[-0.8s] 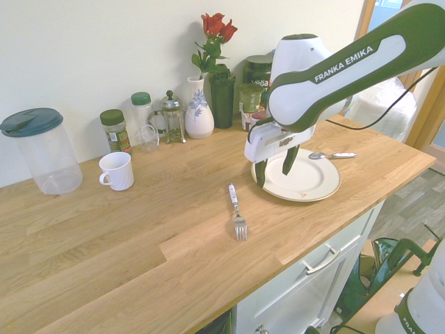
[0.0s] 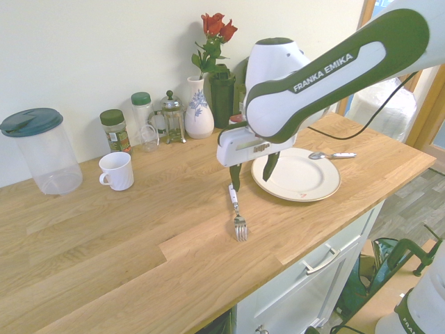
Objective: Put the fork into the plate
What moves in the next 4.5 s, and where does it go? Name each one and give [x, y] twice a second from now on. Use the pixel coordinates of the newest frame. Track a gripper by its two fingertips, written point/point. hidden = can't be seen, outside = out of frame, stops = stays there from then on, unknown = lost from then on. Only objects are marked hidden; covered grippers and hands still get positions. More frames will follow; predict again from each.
white-handled fork: [237, 213] [237, 213] [237, 213] [239, 213] [242, 210] [265, 198] [291, 184] [305, 179] [305, 187] [305, 193]
robot gripper: [237, 191]/[265, 181] [230, 199]/[259, 191] [227, 205]/[253, 200] [233, 206]/[248, 204] [237, 203]/[243, 202] [258, 191]/[264, 190] [283, 178]/[290, 177] [297, 173]/[305, 172] [295, 174]/[305, 174] [292, 174]/[305, 175]

